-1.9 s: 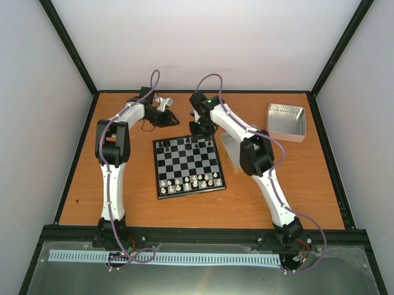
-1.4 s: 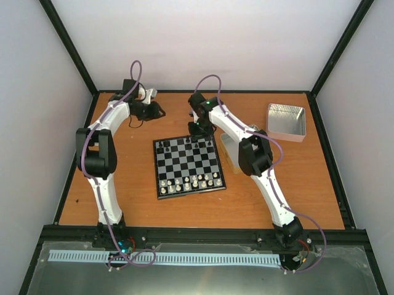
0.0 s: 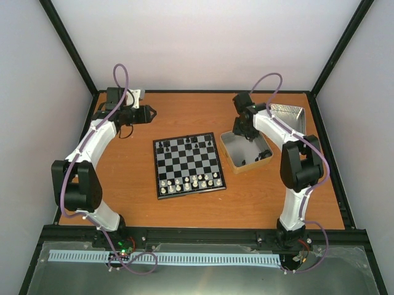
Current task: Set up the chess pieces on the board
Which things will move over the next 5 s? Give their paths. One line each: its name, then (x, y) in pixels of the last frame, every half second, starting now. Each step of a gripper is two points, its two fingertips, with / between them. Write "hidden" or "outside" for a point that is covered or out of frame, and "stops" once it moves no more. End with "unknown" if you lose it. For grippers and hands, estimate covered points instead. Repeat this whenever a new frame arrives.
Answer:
black chess bishop: (249, 140) (249, 140) (249, 140) (248, 139) (223, 122) (209, 122) (196, 121) (195, 121) (194, 121) hidden hidden
robot's left gripper: (148, 114)/(155, 113) (149, 114)/(157, 113) (151, 115)/(158, 115) (152, 116)/(160, 115) (171, 113)/(176, 110) (192, 116)/(193, 112) (195, 119)/(194, 116) (195, 120)/(194, 119) (195, 119)/(195, 119) (178, 119)/(179, 119) (171, 134)/(172, 134)
robot's right gripper: (240, 132)/(248, 134) (246, 137)/(255, 139) (248, 137)/(254, 139) (247, 137)/(250, 138) (223, 121)/(225, 122) (200, 121)/(200, 121) (196, 125)/(196, 125) (195, 124)/(195, 123) (194, 125)/(195, 124) (207, 124)/(213, 124) (210, 122)/(220, 124)

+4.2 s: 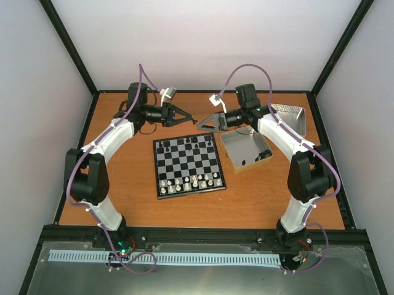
black chess bishop: (194, 121) hidden hidden hidden hidden hidden hidden hidden (173, 142) stops
robot's left gripper: (190, 117)/(190, 117) (177, 126)/(178, 126) (171, 136)/(172, 137) (173, 137)/(174, 137) (172, 139)/(175, 139) (172, 138)/(173, 138) (172, 139)/(174, 139) (171, 139)/(175, 140) (168, 120)/(177, 122) (143, 119)/(155, 118) (139, 123)/(150, 121)
robot's right gripper: (198, 127)/(200, 125) (208, 124)/(217, 125) (210, 122)/(221, 124) (211, 122)/(221, 125) (211, 122)/(222, 126) (212, 122)/(222, 126) (212, 122)/(223, 126) (212, 122)/(223, 126) (227, 130)/(242, 134) (246, 149)/(263, 151) (246, 161)/(260, 161)

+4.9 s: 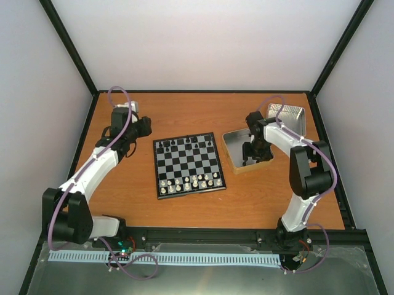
black chess pawn: (244, 163) (245, 163) (246, 163) (245, 164) (245, 164) (245, 162) (244, 156) hidden hidden (181, 147) (181, 147)
robot's left gripper: (138, 122)/(150, 120) (141, 120)/(152, 118) (141, 120)/(152, 118) (141, 120)/(152, 118) (141, 120)/(152, 118) (142, 120)/(153, 118) (143, 120)/(154, 118) (145, 120)/(156, 118) (140, 133)/(151, 129) (130, 142)/(141, 136) (130, 142)/(141, 137)
robot's right gripper: (246, 160)/(260, 161) (256, 152)/(270, 152) (253, 157)/(268, 158) (245, 158)/(259, 161) (241, 161)/(253, 161) (245, 162)/(248, 162) (244, 155)/(245, 155) (233, 132)/(235, 132) (183, 133)/(184, 133) (178, 145)/(179, 145) (179, 148)/(181, 147)

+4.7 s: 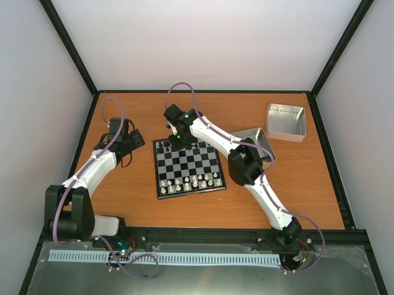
robot's left gripper: (130, 142)/(141, 136) (131, 142)/(141, 137) (131, 142)/(142, 137) (132, 142)/(142, 137) (134, 140)/(145, 135) (137, 141)/(147, 136) (137, 136)/(147, 131) (137, 136)/(147, 132) (137, 136)/(148, 131) (132, 135)/(144, 132) (131, 136)/(143, 133)
robot's right gripper: (179, 147)/(180, 147) (180, 148)/(182, 147) (178, 146)/(181, 144) (182, 138)/(189, 136) (237, 148)/(250, 149) (237, 166)/(251, 164) (246, 163)/(248, 163) (250, 150)/(258, 150) (261, 150)/(270, 149) (264, 158)/(274, 155) (261, 160)/(271, 157)

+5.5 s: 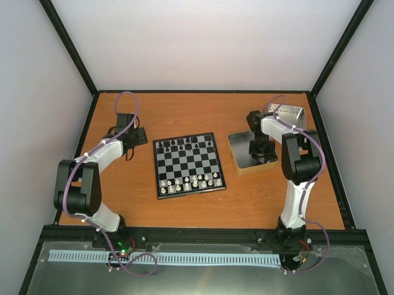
tall black chess piece: (266, 159) (266, 157) (266, 157) (265, 158) (263, 158) (261, 154) (244, 136) (205, 123) (198, 120) (192, 121) (190, 126)
robot's left gripper: (132, 138)/(144, 135) (132, 136)/(144, 133) (133, 135)/(145, 132) (134, 135)/(145, 132) (135, 136)/(146, 133) (137, 135)/(148, 132) (158, 124)/(169, 123) (192, 125)/(201, 126) (196, 122)/(199, 121) (194, 124)/(196, 125) (192, 130)/(194, 131)
robot's right gripper: (258, 160)/(266, 161) (254, 151)/(259, 152) (258, 154)/(269, 155) (257, 156)/(269, 156) (258, 161)/(266, 161) (259, 154)/(261, 154) (247, 132)/(249, 132) (201, 117)/(203, 118) (193, 114)/(194, 115) (188, 111)/(194, 114) (190, 126)/(192, 126)

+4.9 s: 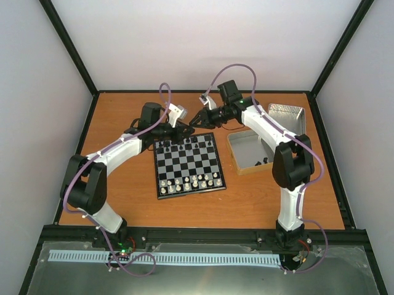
tall black chess piece: (190, 126) hidden hidden hidden hidden hidden hidden (179, 141) stops
robot's left gripper: (192, 129)/(194, 130) (180, 127)/(189, 132) (136, 135)/(147, 131) (135, 144)/(145, 139) (135, 145)/(145, 140) (135, 145)/(145, 140) (135, 145)/(145, 140) (135, 145)/(147, 140) (137, 146)/(148, 141) (138, 149)/(149, 143) (139, 149)/(150, 144)
robot's right gripper: (190, 125)/(193, 126) (190, 124)/(192, 124) (172, 129)/(174, 128) (177, 135)/(178, 134) (176, 137)/(178, 136) (177, 139)/(179, 138) (176, 140)/(181, 136) (196, 119)/(205, 116) (233, 151)/(251, 149) (241, 161)/(256, 159) (242, 151)/(257, 150)

